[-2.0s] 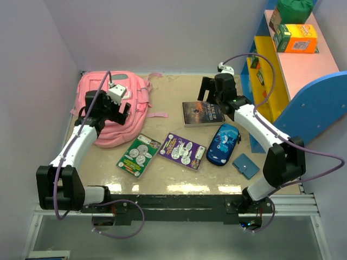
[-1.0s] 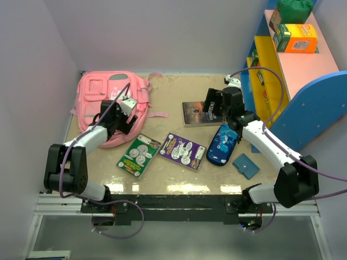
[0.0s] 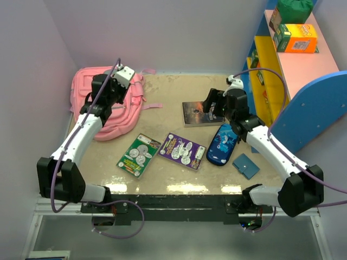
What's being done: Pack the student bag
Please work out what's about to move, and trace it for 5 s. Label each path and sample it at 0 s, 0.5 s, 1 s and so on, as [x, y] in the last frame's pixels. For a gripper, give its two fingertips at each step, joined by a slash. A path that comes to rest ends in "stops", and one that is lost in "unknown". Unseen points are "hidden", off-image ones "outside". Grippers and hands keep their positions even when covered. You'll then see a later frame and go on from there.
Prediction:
pink backpack: [107, 102] [107, 102] [107, 102] [104, 100] [107, 101] [131, 107] [160, 111] [160, 121] stops
robot's left gripper: [121, 88]/[125, 91] [108, 106]/[121, 113] [110, 110]/[122, 118] [114, 111]/[118, 114] [115, 110]/[115, 110] [141, 105]/[141, 105] [159, 112]/[159, 112] [169, 124]/[173, 131] [138, 105]/[145, 113] [125, 116]/[133, 121] [139, 127]/[145, 135]
robot's right gripper: [204, 103]/[220, 106] [205, 106]/[221, 108] [205, 106]/[221, 108] [205, 106]/[221, 108] [208, 104]/[219, 106] [211, 104]/[217, 104] [209, 103]/[215, 104] [183, 121]/[195, 114] [178, 128]/[188, 119] [174, 136]/[181, 127] [173, 133]/[177, 128]

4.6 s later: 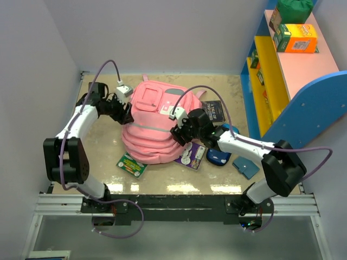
pink backpack: [160, 122] [159, 121] [159, 120] [160, 116] [161, 114] [162, 113] [162, 113] [160, 112] [158, 112] [155, 121] [153, 124]
robot's left gripper: [127, 114]/[134, 120] [142, 130]/[147, 138] [151, 130]/[154, 141] [153, 128]/[156, 140] [155, 120]/[157, 133] [141, 120]/[143, 132] [144, 120]/[145, 133] [147, 128]/[147, 128] [146, 118]/[146, 118] [145, 125]/[145, 125] [144, 128]/[144, 129]
robot's right gripper: [174, 138]/[180, 130] [173, 132]/[177, 128] [173, 130]/[173, 130] [175, 126]/[175, 126] [176, 129]/[178, 128] [173, 139]/[178, 135] [173, 139]/[178, 135] [175, 138]/[180, 134] [183, 121]/[189, 116] [176, 127]/[183, 119] [174, 129]/[179, 121]

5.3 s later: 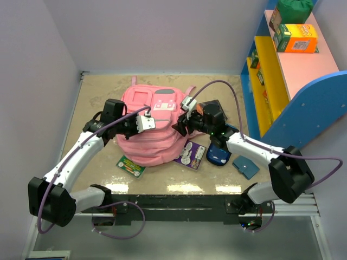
robot's right gripper: [172, 126]/[178, 118] [170, 127]/[176, 119] [170, 124]/[171, 122] [171, 125]/[171, 125] [173, 127]/[179, 118] [169, 126]/[173, 117] [169, 122]/[169, 122] [169, 129]/[169, 129] [164, 140]/[170, 130] [169, 132]/[173, 121] [166, 133]/[168, 124]

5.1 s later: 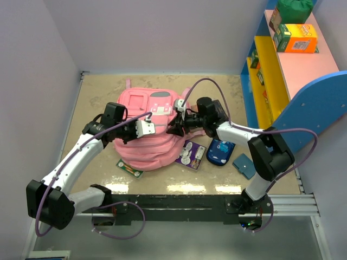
pink backpack: [150, 127] [151, 127] [152, 127] [154, 127] [155, 128] [156, 128] [157, 128] [157, 128] [158, 128] [160, 129] [161, 129]
robot's left gripper: [141, 135]/[141, 135] [141, 134]/[141, 135] [141, 134]/[141, 134] [143, 134]/[143, 134] [146, 135]/[146, 135] [143, 120]/[146, 131] [120, 130]/[122, 141] [130, 132]/[130, 143] [137, 138]/[137, 139] [138, 138]/[138, 138] [142, 139]/[142, 139]
robot's right gripper: [166, 132]/[167, 126] [168, 133]/[168, 132] [168, 132]/[168, 132] [165, 137]/[165, 136] [157, 140]/[158, 139] [162, 142]/[162, 142] [166, 139]/[167, 139] [167, 140]/[167, 140] [168, 140]/[169, 140] [164, 141]/[164, 141] [149, 149]/[149, 148]

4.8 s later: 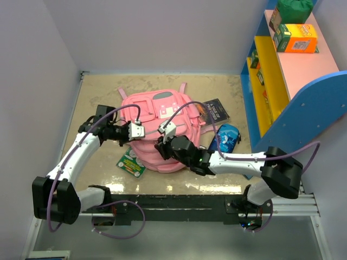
robot's left gripper: [141, 138]/[141, 138] [142, 138]/[142, 138] [141, 114]/[142, 118] [150, 124]/[151, 130] [165, 132]/[165, 137] [168, 127]/[168, 132] [168, 127]/[168, 133] [167, 127]/[168, 132] [166, 125]/[167, 131] stops
robot's right gripper: [155, 146]/[155, 146] [144, 148]/[145, 147] [148, 147]/[163, 136] [190, 134]/[208, 135] [219, 152]/[236, 159] [237, 151]/[251, 158] [238, 151]/[249, 159] [237, 154]/[248, 160] [232, 160]/[240, 164] [233, 162]/[235, 163] [233, 162]/[233, 162]

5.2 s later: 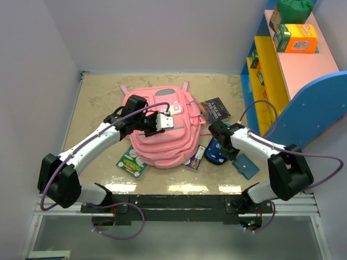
teal wallet: [246, 166] [246, 166] [246, 166] [241, 170] [221, 174] [210, 176] [209, 176] [205, 177] [194, 181] [189, 178] [184, 169]
robot's left gripper: [164, 126]/[164, 132] [164, 126]/[164, 131] [164, 126]/[164, 131] [162, 127]/[163, 132] [162, 128]/[162, 133] [162, 128]/[162, 133] [161, 128]/[161, 133] [161, 127]/[161, 135] [160, 130]/[159, 143] [159, 132]/[160, 138] [160, 131]/[160, 131]
robot's right gripper: [231, 159]/[231, 159] [240, 145]/[250, 154] [239, 150]/[249, 160] [228, 160]/[236, 167] [207, 168]/[215, 171] [196, 161]/[214, 166] [202, 171]/[219, 178] [200, 172]/[212, 176] [189, 179]/[197, 180] [186, 175]/[193, 176] [181, 159]/[188, 159]

